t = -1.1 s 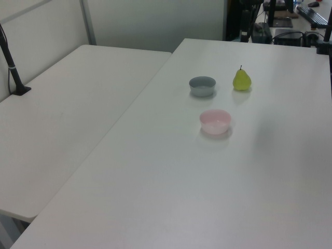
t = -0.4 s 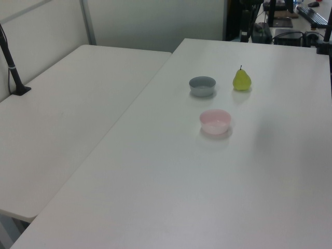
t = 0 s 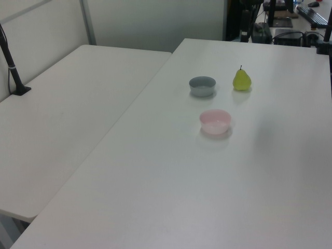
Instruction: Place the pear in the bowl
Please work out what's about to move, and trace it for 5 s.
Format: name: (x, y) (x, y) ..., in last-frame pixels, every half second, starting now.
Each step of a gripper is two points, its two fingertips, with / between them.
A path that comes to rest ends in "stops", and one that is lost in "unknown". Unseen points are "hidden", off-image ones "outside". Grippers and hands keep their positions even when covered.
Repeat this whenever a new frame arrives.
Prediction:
green pear: (242, 81) (242, 81) (242, 81) (242, 81) (242, 81) (242, 81) (241, 81) (242, 66) (240, 56) (234, 69) (221, 92)
gripper: (249, 34)/(244, 42) (251, 31)/(250, 39) (261, 30)/(261, 41) (253, 51)/(254, 62) (245, 65)/(245, 76) (243, 75)/(242, 85) (241, 78)/(240, 86) (242, 65)/(241, 73) (243, 51)/(240, 58) (235, 65)/(232, 73) (221, 89)/(219, 97)

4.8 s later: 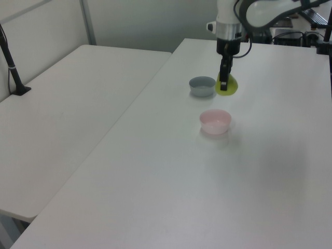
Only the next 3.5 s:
green pear: (227, 84) (215, 102) (212, 113) (213, 116) stops
gripper: (226, 81)/(224, 89) (213, 101)/(211, 109) (212, 111)/(209, 119) (212, 113)/(209, 122) (214, 106)/(209, 117) (219, 86)/(214, 97) (235, 59)/(226, 69) (247, 36)/(241, 44)

